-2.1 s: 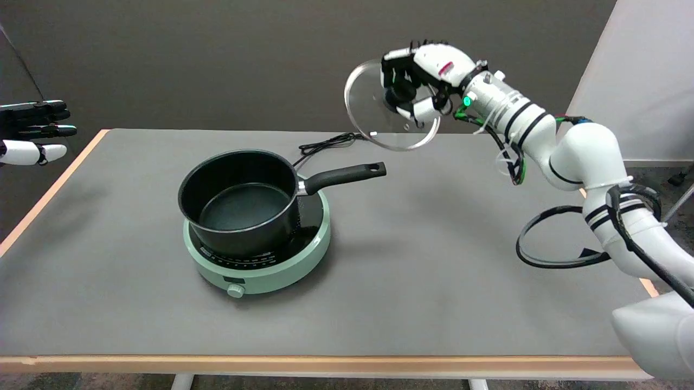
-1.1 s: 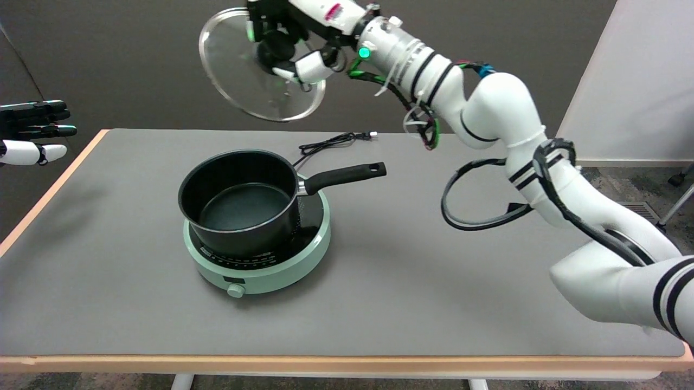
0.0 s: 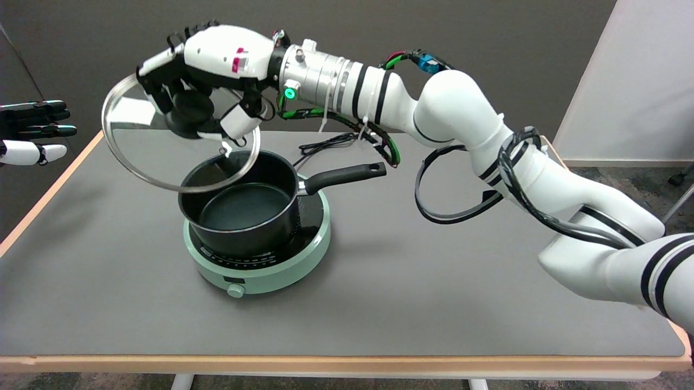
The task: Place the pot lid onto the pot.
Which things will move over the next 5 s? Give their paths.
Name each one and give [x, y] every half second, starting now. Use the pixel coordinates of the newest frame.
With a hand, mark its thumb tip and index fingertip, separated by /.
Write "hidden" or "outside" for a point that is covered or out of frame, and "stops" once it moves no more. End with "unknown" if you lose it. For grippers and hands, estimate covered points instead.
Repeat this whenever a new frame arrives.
glass pot lid with black knob: [181, 130] [203, 164] [212, 171] [220, 178] [227, 184] [233, 185] [236, 186] stops
right robot hand: [200, 134]/[167, 115] [217, 160]/[185, 145] [223, 165]/[192, 153] [228, 169]/[197, 159] [234, 173]/[202, 164] [238, 175]/[208, 166] [241, 176]/[211, 168] [243, 178]/[214, 169] stops

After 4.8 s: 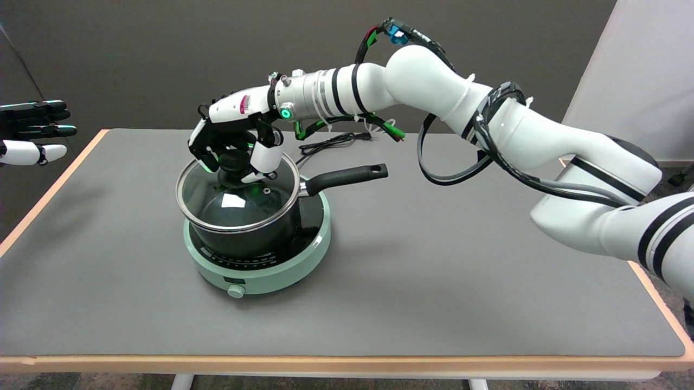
glass pot lid with black knob: [237, 190] [237, 190] [237, 191] [236, 192] [233, 194] [229, 196] [228, 197] [235, 196] [246, 187] [254, 182] [246, 180]
right robot hand: [243, 180]/[214, 172] [242, 181]/[213, 174] [243, 181]/[213, 174] [245, 181]/[211, 176] [242, 181]/[208, 176] [239, 181]/[206, 175] [236, 181]/[205, 174] [241, 179]/[210, 173] [248, 174]/[220, 168] [254, 170]/[227, 164] [248, 168]/[220, 159]

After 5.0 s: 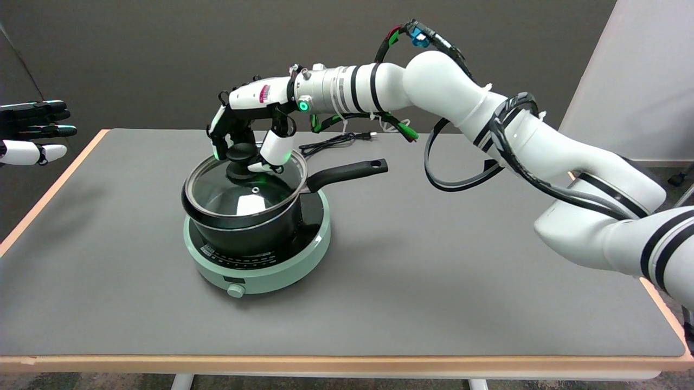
right robot hand: [248, 168]/[220, 159] [242, 168]/[214, 159] [239, 172]/[214, 162] [240, 175]/[213, 163] [239, 175]/[212, 160] [240, 174]/[211, 157] [242, 172]/[211, 153] [243, 170]/[212, 148] [244, 168]/[213, 147] [251, 163]/[220, 140] [268, 133]/[239, 105]

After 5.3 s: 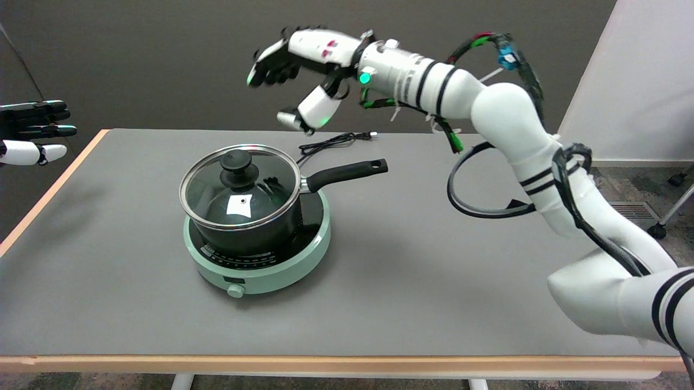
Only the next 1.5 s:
right robot hand: [279, 115]/[250, 85] [333, 60]/[320, 16] [434, 51]/[440, 15] [513, 52]/[527, 28]

